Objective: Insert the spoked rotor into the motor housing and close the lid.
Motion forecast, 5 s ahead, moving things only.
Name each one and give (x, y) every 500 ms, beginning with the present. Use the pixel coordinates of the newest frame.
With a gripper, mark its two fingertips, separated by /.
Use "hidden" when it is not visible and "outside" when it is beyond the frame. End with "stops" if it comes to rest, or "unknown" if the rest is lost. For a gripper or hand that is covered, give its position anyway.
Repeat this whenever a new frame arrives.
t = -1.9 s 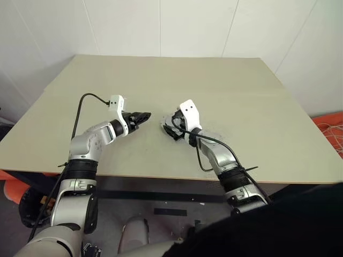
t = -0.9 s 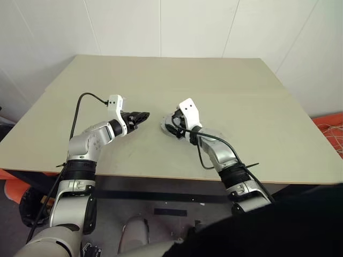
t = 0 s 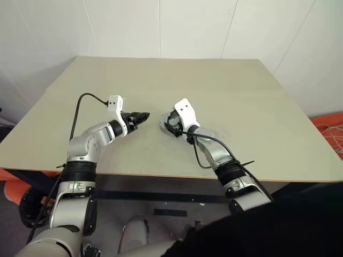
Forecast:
grey round motor housing with lid: (172, 125) (173, 125) (173, 125) (175, 126) (178, 127) stops
left gripper: (150, 114)/(149, 113) (158, 122)/(156, 121) (165, 114)/(164, 113) (168, 111)/(167, 111) (165, 110)/(164, 110) (169, 109)/(168, 108) (173, 107)/(172, 107) (176, 107)/(175, 106) (177, 113)/(175, 114) (177, 117)/(175, 118) (176, 118)/(175, 119)
right gripper: (164, 123)/(175, 111) (165, 123)/(175, 112) (166, 124)/(179, 114) (167, 124)/(181, 115) (170, 125)/(182, 115) stops

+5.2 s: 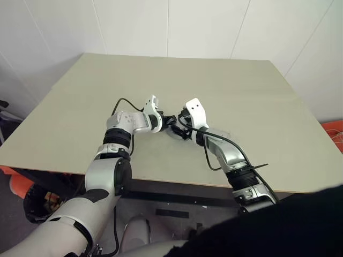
grey round motor housing with lid: (178, 127) (180, 127) (180, 127) (180, 127) (180, 127) (180, 127) (177, 127) (170, 126) (164, 125) (163, 124) (161, 124)
left gripper: (176, 118)/(175, 119) (177, 118)/(176, 119) (177, 118)/(176, 119) (178, 118)/(177, 119) (178, 118)/(177, 119) (177, 119)/(176, 120) (174, 120)/(173, 121) (171, 118)/(170, 119) (167, 116)/(166, 118) (166, 115)/(165, 117) (164, 114)/(163, 116)
right gripper: (170, 126)/(183, 115) (171, 127)/(185, 115) (182, 118)/(198, 109) (193, 111)/(208, 108) (193, 115)/(204, 126) (188, 121)/(199, 132) (183, 121)/(193, 132) (172, 121)/(182, 132) (163, 120)/(172, 132) (161, 120)/(170, 131) (159, 119)/(169, 131)

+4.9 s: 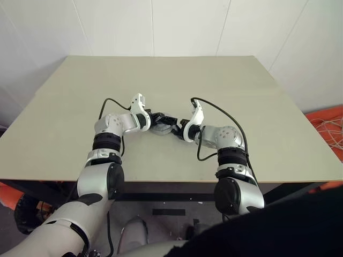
grey round motor housing with lid: (161, 124) (161, 123) (161, 121) (161, 118) (162, 118) (162, 117) (174, 108) (176, 100) (179, 90) stops
left gripper: (164, 115)/(163, 116) (163, 114)/(162, 116) (161, 113)/(160, 114) (160, 111)/(159, 112) (160, 111)/(159, 112) (160, 111)/(159, 112) (159, 116)/(158, 117) (159, 116)/(158, 117) (159, 105)/(158, 109) (161, 88)/(160, 100) (163, 80)/(165, 98)
right gripper: (160, 119)/(169, 131) (158, 119)/(168, 130) (159, 117)/(168, 127) (164, 113)/(170, 122) (164, 112)/(170, 122) (165, 111)/(171, 121) (180, 102)/(182, 112) (184, 95)/(184, 106) (189, 86)/(186, 99) stops

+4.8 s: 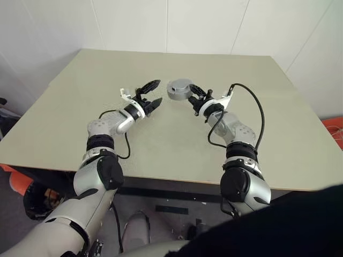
grey round motor housing with lid: (180, 89) (181, 89) (181, 88) (182, 88) (179, 91) (177, 93) (176, 94) (175, 96) (169, 96) (146, 90) (129, 105)
left gripper: (160, 80)/(162, 98) (166, 79)/(169, 98) (172, 78)/(175, 97) (177, 77)/(179, 97) (178, 78)/(178, 97) (180, 81)/(178, 97) (180, 83)/(177, 97) (178, 85)/(175, 98) (173, 87)/(170, 99) (151, 82)/(150, 94) (136, 97)/(134, 107)
right gripper: (189, 85)/(188, 97) (190, 84)/(188, 97) (190, 83)/(189, 96) (191, 84)/(190, 96) (188, 86)/(187, 99) (186, 88)/(186, 101) (186, 90)/(186, 102) (187, 89)/(188, 101) (195, 97)/(202, 104) (205, 107)/(221, 106) (214, 91)/(230, 93)

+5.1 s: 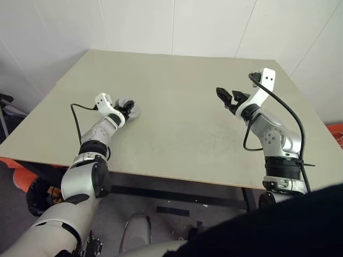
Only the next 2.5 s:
grey round motor housing with lid: (127, 109) (132, 112) (132, 114) stops
left gripper: (133, 101)/(132, 110) (135, 102)/(135, 114) (133, 101)/(132, 115) (127, 101)/(126, 116) (142, 100)/(134, 107) (157, 99)/(143, 98)
right gripper: (217, 88)/(232, 90) (215, 88)/(230, 92) (217, 87)/(233, 91) (219, 87)/(234, 90) (215, 98)/(231, 97) (211, 109)/(227, 104)

